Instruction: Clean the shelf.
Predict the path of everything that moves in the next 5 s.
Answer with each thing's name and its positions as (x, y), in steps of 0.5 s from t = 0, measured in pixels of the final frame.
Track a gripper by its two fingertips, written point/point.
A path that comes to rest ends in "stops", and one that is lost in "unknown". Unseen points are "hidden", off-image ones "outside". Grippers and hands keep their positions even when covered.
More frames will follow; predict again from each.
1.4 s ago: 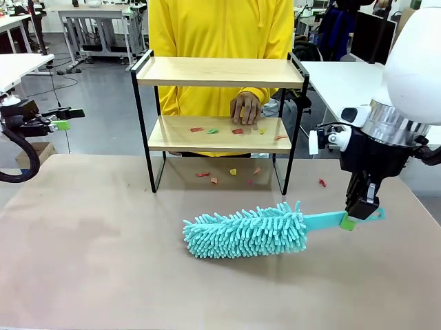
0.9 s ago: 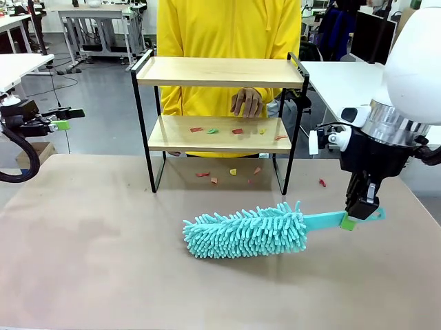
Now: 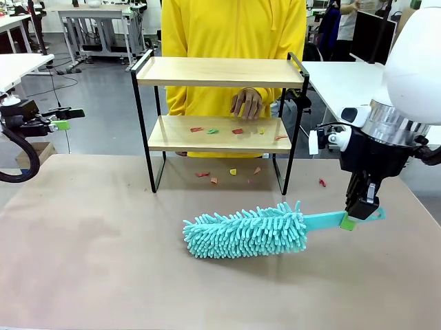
turquoise microfiber duster: (270, 229) (270, 229) (270, 229) (263, 221) (232, 175) (207, 139) (193, 125) (179, 111) (174, 112) (169, 119) (181, 124)
robot's right gripper: (341, 224)/(341, 228) (341, 224)/(341, 228) (341, 224)/(341, 228) (340, 224)/(340, 227) (284, 187)/(281, 188) (230, 154)/(224, 153) (235, 155)/(230, 155) (192, 129)/(186, 128) (176, 129)/(170, 128) (162, 147)/(157, 146) (161, 151)/(156, 150)

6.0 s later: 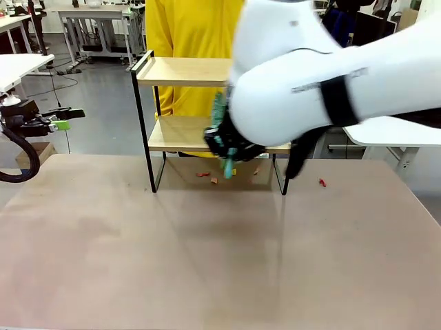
turquoise microfiber duster: (228, 131) (278, 133) (279, 133) (286, 133) (294, 132) (290, 137) (304, 207) (371, 256) (389, 265) (391, 265) (393, 265)
robot's right gripper: (231, 168)/(226, 167) (286, 172)/(280, 171) (288, 174)/(283, 172) (296, 171)/(291, 170) (316, 167)/(311, 166) (343, 170)/(338, 171) (383, 221)/(382, 223) outside outside stops

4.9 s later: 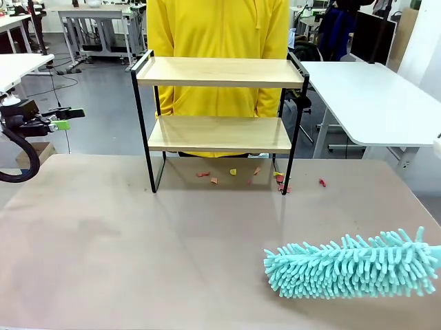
turquoise microfiber duster: (393, 265) (393, 265) (393, 265) (393, 265) (393, 265) (393, 265) (393, 265) (386, 260) (350, 239) (308, 215) (246, 180)
robot's right gripper: outside outside outside outside outside outside outside outside outside (367, 218)/(364, 220) (274, 190)/(268, 190)

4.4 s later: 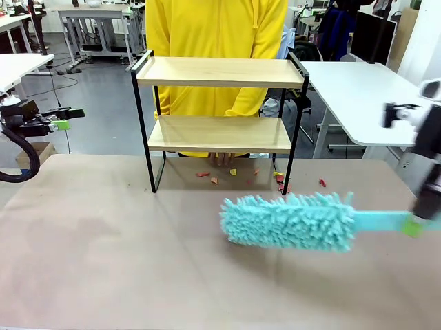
turquoise microfiber duster: (320, 222) (258, 187) (234, 175) (219, 173) (193, 166) (178, 165) (175, 170) (189, 176) (215, 182) (240, 189) (265, 189)
robot's right gripper: (396, 228)/(395, 231) (282, 194)/(277, 194) (273, 192)/(268, 192) (234, 187)/(229, 187) (190, 180)/(185, 180) (176, 181)/(171, 180) (166, 191)/(161, 191) (169, 191)/(164, 191) (185, 214)/(181, 213) (236, 221)/(231, 220) (281, 227)/(276, 226)

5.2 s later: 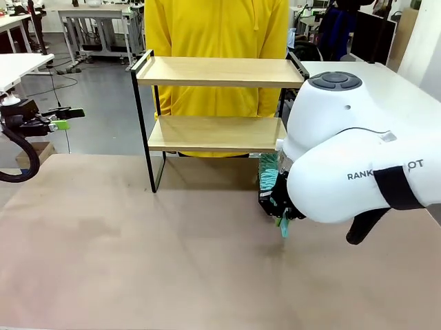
turquoise microfiber duster: (274, 189) (273, 191) (272, 193) (286, 206) (327, 217) (354, 211) (353, 215) (347, 207) (316, 166) (293, 157) (287, 182)
robot's left gripper: (68, 127)/(82, 114) (68, 127)/(82, 114) (68, 127)/(82, 114) (68, 127)/(82, 114) (68, 127)/(82, 114) (68, 127)/(82, 114) (68, 127)/(82, 114) (68, 127)/(82, 114) (66, 137)/(77, 122) (70, 160)/(79, 143) (77, 167)/(81, 150)
robot's right gripper: (280, 224)/(275, 223) (282, 222)/(277, 221) (304, 212)/(298, 213) (334, 225)/(329, 228) (429, 209)/(428, 215) outside outside outside (398, 151)/(398, 156) (373, 155)/(373, 160) (369, 180)/(371, 185)

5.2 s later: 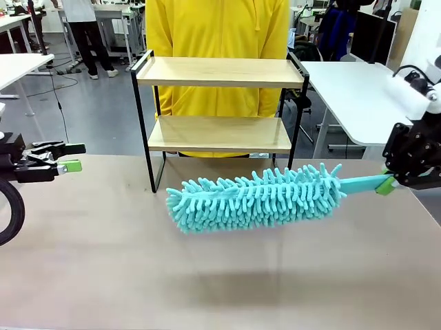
robot's left gripper: (78, 167)/(82, 149) (77, 168)/(82, 150) (93, 181)/(103, 160) (139, 220)/(153, 195) (166, 219)/(176, 192) (173, 223)/(185, 195) (182, 219)/(193, 190) (186, 221)/(198, 191) (195, 220)/(205, 190) (205, 223)/(214, 194) (219, 217)/(223, 206)

